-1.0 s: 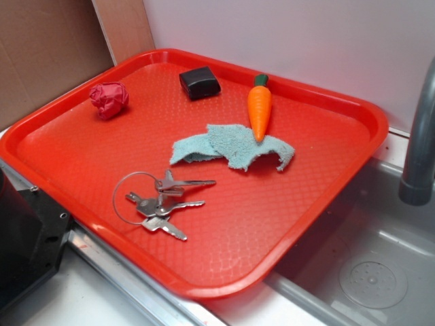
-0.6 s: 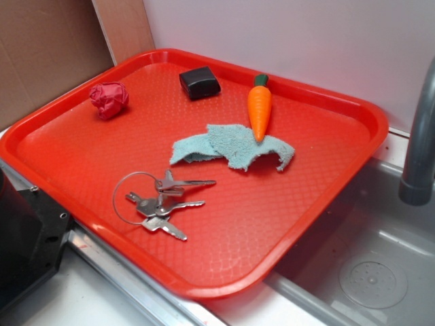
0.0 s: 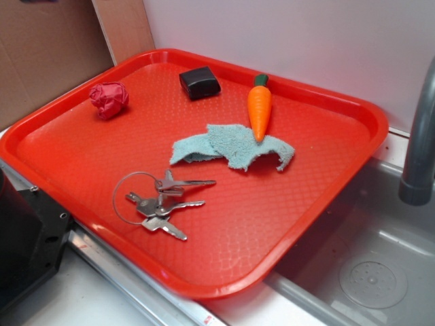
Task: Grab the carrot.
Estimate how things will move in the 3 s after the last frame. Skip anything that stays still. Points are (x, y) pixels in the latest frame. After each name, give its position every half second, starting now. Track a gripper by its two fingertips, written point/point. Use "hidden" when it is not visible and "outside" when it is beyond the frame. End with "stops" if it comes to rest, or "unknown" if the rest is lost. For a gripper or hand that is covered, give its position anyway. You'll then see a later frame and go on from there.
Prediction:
orange toy carrot: (260, 107) (260, 107) (260, 107) (257, 108) (253, 108) (239, 91) (218, 62)
robot's right gripper: (60, 3)/outside (156, 45)/(219, 30) (201, 86)/(257, 74) (218, 103)/(268, 93) (229, 120)/(274, 112) (235, 115)/(268, 109) (210, 67)/(247, 69)

